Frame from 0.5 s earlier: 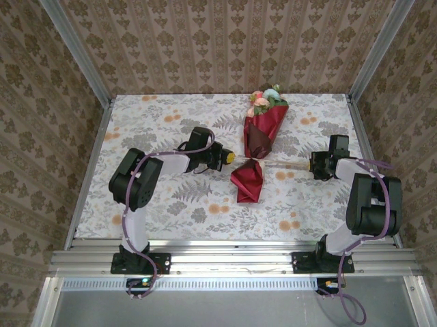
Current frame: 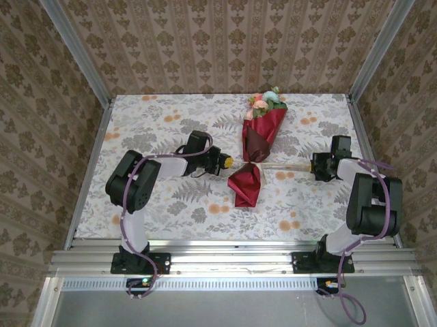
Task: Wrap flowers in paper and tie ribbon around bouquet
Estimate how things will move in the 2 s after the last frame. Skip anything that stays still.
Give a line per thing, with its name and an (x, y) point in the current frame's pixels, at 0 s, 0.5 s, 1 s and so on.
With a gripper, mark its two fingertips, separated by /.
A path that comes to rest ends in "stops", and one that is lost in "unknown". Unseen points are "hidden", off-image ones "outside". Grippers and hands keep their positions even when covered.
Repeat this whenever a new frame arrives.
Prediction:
robot's left gripper: (231, 161)/(231, 160) (216, 149)/(225, 128) (159, 138)/(177, 122) (125, 176)/(150, 172) (128, 161)/(151, 159)
robot's right gripper: (313, 166)/(313, 166) (324, 142)/(329, 165) (332, 130)/(350, 150) (300, 175)/(325, 177) (291, 156)/(315, 156)

